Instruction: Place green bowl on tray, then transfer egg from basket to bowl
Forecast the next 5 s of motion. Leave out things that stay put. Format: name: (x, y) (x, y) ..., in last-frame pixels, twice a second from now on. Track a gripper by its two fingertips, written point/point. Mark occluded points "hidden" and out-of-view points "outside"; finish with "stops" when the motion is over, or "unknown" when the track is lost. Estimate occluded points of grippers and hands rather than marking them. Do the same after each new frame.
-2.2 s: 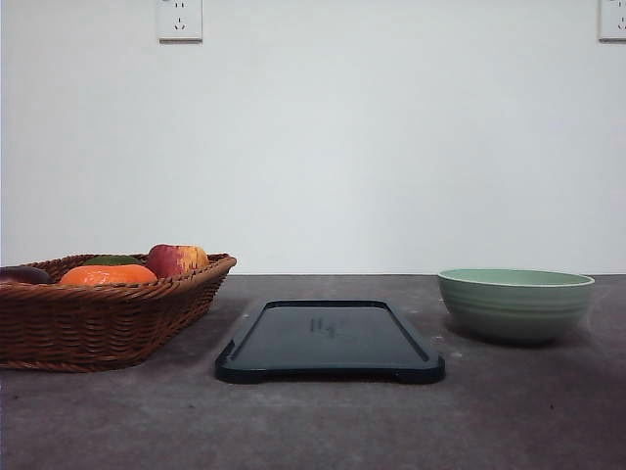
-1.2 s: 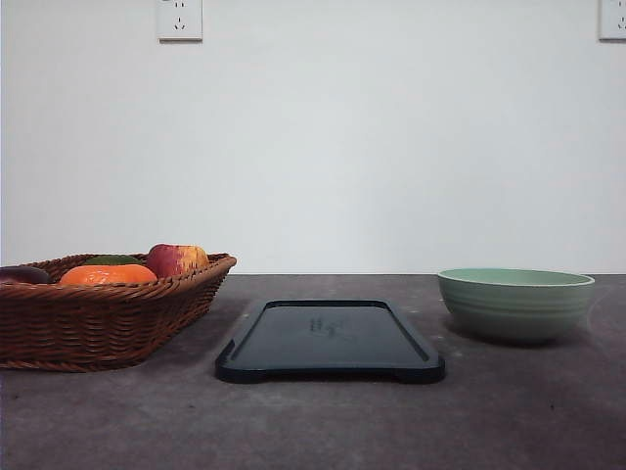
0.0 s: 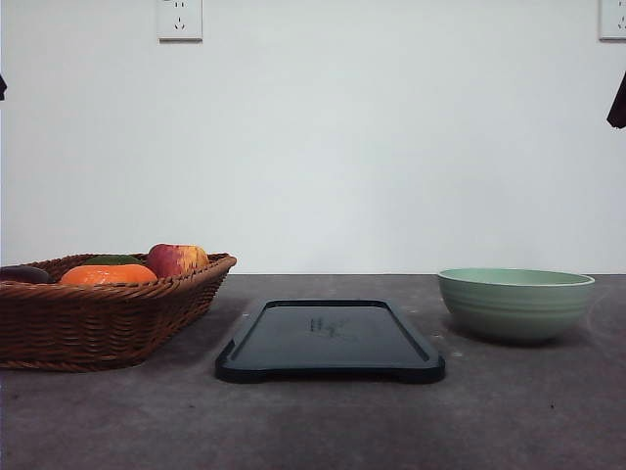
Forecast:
green bowl: (515, 305) (515, 305) (515, 305) (515, 305) (515, 305) (518, 304) (513, 281) (402, 222) (349, 236) (330, 278) (321, 295)
robot's left gripper: outside outside/(22, 77) outside/(22, 77) outside/(22, 77) outside/(22, 77) outside/(22, 77) outside/(22, 77) outside/(23, 75) outside/(26, 85) outside/(29, 96) outside/(29, 96)
robot's right gripper: (608, 126)/(609, 126) (596, 120)/outside (579, 134)/(614, 141) (570, 242)/(602, 245) (569, 275)/(595, 280) (580, 304)/(585, 305) (574, 285)/(574, 285) (436, 204)/(437, 204) (365, 247)/(366, 248) (369, 286)/(370, 286) (360, 272)/(379, 276)

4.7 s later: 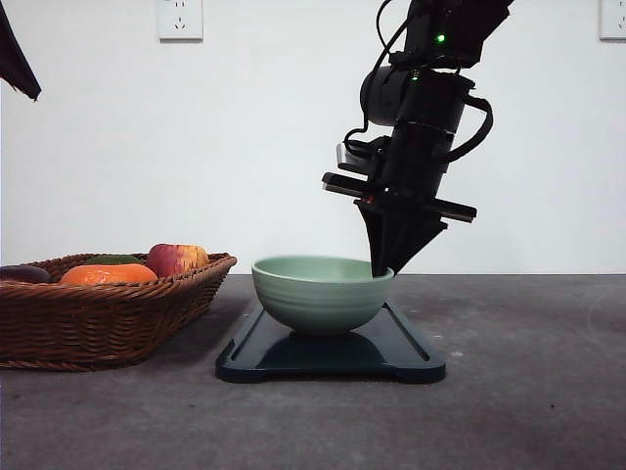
robot's left gripper: outside/(29, 96) outside/(29, 96) outside/(28, 96) outside/(25, 101) outside/(31, 102) (34, 204)/(79, 195) (106, 241)/(146, 232) (100, 301)/(141, 292) (92, 307)/(134, 299) (90, 313)/(132, 306) (97, 312)/(125, 308)
robot's right gripper: (365, 286)/(377, 289) (360, 258)/(379, 260) (400, 270)/(421, 273) (530, 224)/(553, 228) (550, 161)/(575, 165) stops

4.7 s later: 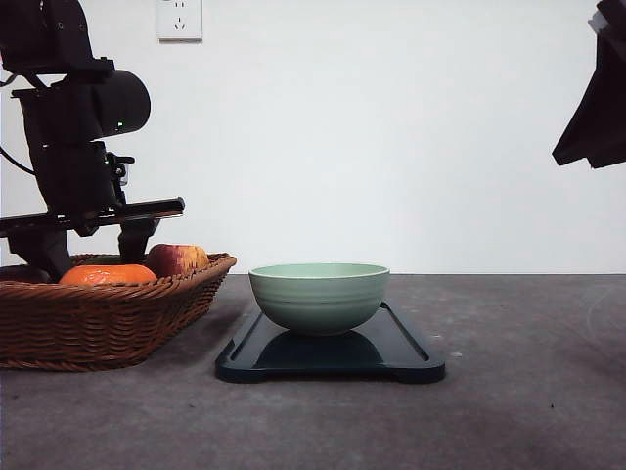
brown egg: hidden hidden hidden (193, 130) (296, 198) (317, 269) (319, 278) hidden hidden hidden hidden
robot's left gripper: (96, 312)/(126, 308) (96, 312)/(125, 308) (94, 263)/(122, 260) (192, 126)/(216, 118) (295, 198)/(318, 191) (320, 281)/(345, 277) (322, 291)/(347, 288) (329, 310)/(361, 308) (317, 290)/(364, 287) (286, 235)/(330, 233) (173, 206)/(218, 199)

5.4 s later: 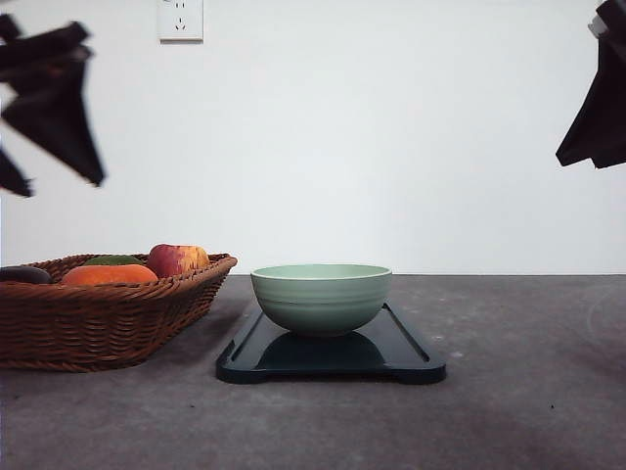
robot's left gripper: (35, 191)/(86, 184) outside/(34, 154) (8, 162)/(8, 162) outside outside outside stops
robot's right gripper: (555, 162)/(580, 165) (556, 162)/(572, 165) (556, 162)/(558, 163) (556, 162)/(558, 163) (556, 162)/(558, 163) (556, 162)/(558, 162) (556, 162)/(558, 162) (577, 140)/(579, 140) outside outside outside

